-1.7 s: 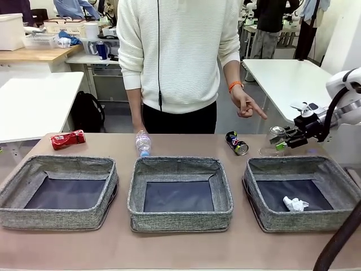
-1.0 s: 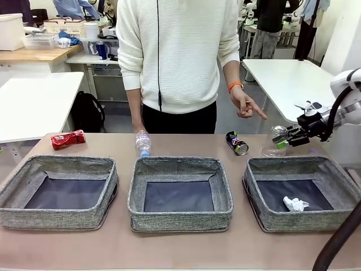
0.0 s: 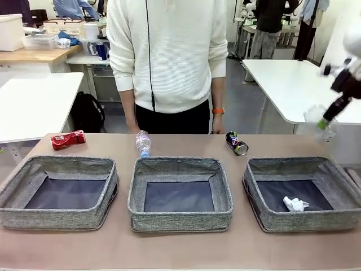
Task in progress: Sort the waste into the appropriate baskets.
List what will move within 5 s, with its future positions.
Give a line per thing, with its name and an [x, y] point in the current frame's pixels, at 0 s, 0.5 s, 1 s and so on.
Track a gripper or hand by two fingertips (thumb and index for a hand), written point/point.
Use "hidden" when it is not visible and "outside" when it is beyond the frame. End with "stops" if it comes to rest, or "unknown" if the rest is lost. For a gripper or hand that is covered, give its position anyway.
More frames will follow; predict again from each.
clear plastic cup: [320, 123] [318, 117] [316, 112] [314, 107] [312, 102] [309, 98] [253, 70] [216, 80] [209, 81] [201, 70] [195, 62]
hand on the left: [139, 135]/[135, 142] [142, 135]/[138, 143] [146, 135]/[141, 143] [149, 136]/[144, 144] stops
robot's right gripper: [324, 124]/[320, 127] [328, 131]/[322, 133] [318, 107]/[310, 105] [318, 106]/[309, 104] [317, 106]/[308, 103] [314, 102]/[303, 98] [262, 66]/[246, 59] [218, 81]/[199, 80] [218, 75]/[199, 78] [211, 69]/[190, 68] [204, 56]/[182, 53]

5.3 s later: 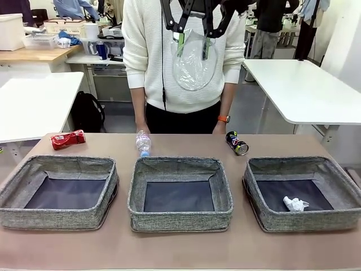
clear plastic cup: [194, 60] [194, 60] [194, 60] [194, 60] [194, 60] [194, 60] [180, 70] [144, 93] [108, 116] [85, 135] [81, 147]
hand on the left: [149, 136]/[145, 144] [150, 136]/[145, 144] [145, 130]/[137, 137] [140, 122]/[127, 128] [134, 114]/[116, 119] [123, 118]/[99, 126] [116, 123]/[88, 132] [116, 123]/[88, 133] stops
robot's right gripper: [203, 59]/[182, 56] [203, 59]/[182, 56] [203, 59]/[182, 56] [203, 59]/[182, 56] [203, 59]/[181, 56] [203, 59]/[181, 56] [203, 59]/[181, 56] [178, 92]/[159, 93] [119, 114]/[105, 119] [97, 123]/[84, 127] [86, 130]/[75, 137]

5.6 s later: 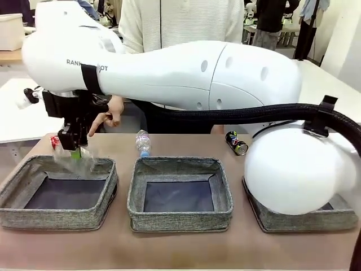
clear plastic cup: [76, 160] [60, 170] [45, 179] [42, 184] stops
hand on the left: [116, 125]/[90, 136] [126, 126]/[112, 134] [136, 126]/[134, 132] [133, 133]/[131, 140] [134, 135]/[130, 142] [135, 135]/[131, 143] [140, 135]/[135, 143] [145, 135]/[141, 143] stops
hand on the right: [211, 135]/[215, 143] [206, 135]/[210, 143] [201, 134]/[206, 142] [197, 133]/[201, 141] [195, 134]/[200, 141] [197, 134]/[202, 142] [202, 134]/[206, 142] [207, 135]/[211, 143] stops
robot's left gripper: outside outside outside outside outside outside outside/[25, 99] [35, 71]/[56, 108] [46, 96]/[59, 125] [48, 97]/[60, 125] [49, 97]/[60, 125]
robot's right gripper: [85, 141]/[73, 157] [85, 137]/[71, 154] [91, 122]/[76, 138] [122, 88]/[95, 96] [166, 114]/[137, 120] [153, 99]/[124, 100] [198, 98]/[179, 75] [261, 124]/[261, 92] [293, 128]/[299, 96] [292, 131]/[296, 99] [292, 131]/[296, 99]

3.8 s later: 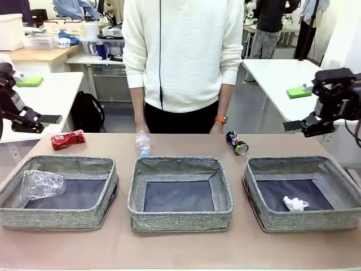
hand on the left: [149, 135]/[144, 143] [148, 135]/[144, 143] [148, 135]/[143, 143] [150, 130]/[147, 137] [153, 121]/[152, 128] [156, 110]/[149, 121] [157, 107]/[145, 120] stops
robot's left gripper: [41, 84]/[59, 117] [45, 97]/[57, 125] [49, 97]/[60, 125] [49, 97]/[60, 125] [49, 97]/[60, 125] [49, 97]/[60, 125] [49, 97]/[60, 125] [64, 96]/[66, 122] [122, 105]/[100, 114] [127, 112]/[104, 120] [142, 124]/[119, 130]
robot's right gripper: [283, 127]/[287, 94] [295, 130]/[301, 98] [292, 131]/[296, 99] stops

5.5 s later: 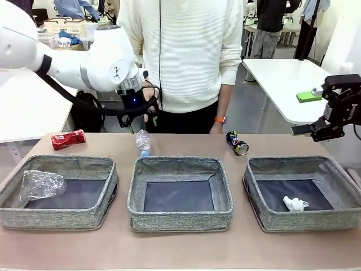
plastic bottle with blue cap: [143, 143] [143, 143] [143, 143] [142, 144] [141, 144] [138, 142] [126, 138] [122, 137] [139, 128] [139, 123] [167, 85]
hand on the left: [158, 109]/[146, 122] [157, 108]/[146, 122] [156, 109]/[145, 123] [156, 109]/[145, 123] [156, 109]/[145, 123] [155, 110]/[146, 124] [151, 116]/[148, 128] [140, 134]/[136, 141] [131, 132]/[127, 139] [133, 132]/[129, 140] [142, 134]/[137, 142]
hand on the right: [210, 135]/[214, 143] [209, 135]/[213, 143] [208, 135]/[212, 143] [208, 135]/[212, 143] [208, 135]/[212, 143] [207, 135]/[211, 143] [205, 135]/[209, 143] [196, 134]/[201, 142] [195, 133]/[200, 141] [197, 134]/[201, 142] [203, 134]/[207, 142]
robot's left gripper: [154, 126]/[133, 133] [152, 130]/[133, 139] [150, 143]/[130, 149] [151, 144]/[131, 149] [144, 147]/[139, 149] [143, 145]/[137, 147] [130, 145]/[125, 146] [130, 139]/[123, 141] [146, 131]/[138, 134] [142, 126]/[135, 129] [175, 71]/[164, 73]

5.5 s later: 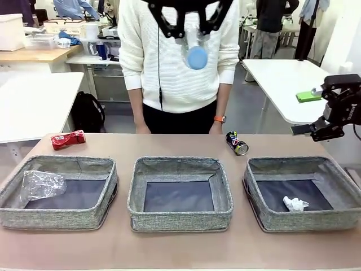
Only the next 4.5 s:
plastic bottle with blue cap: [194, 46] [201, 46] [201, 45] [201, 45] [201, 45] [201, 45] [190, 47] [139, 55] [65, 135] [67, 156]
hand on the left: [151, 135]/[146, 143] [152, 135]/[147, 143] [152, 135]/[147, 143] [148, 131]/[149, 136] [135, 121]/[133, 127] [116, 125]/[92, 136] [115, 125]/[91, 136] stops
robot's left gripper: [201, 53]/[190, 55] [207, 54]/[196, 54] [206, 53]/[195, 54] [206, 53]/[195, 54] [206, 53]/[195, 54] [206, 53]/[195, 54] [207, 53]/[196, 54] [149, 58]/[140, 57] [76, 128]/[68, 127] [72, 155]/[64, 155]

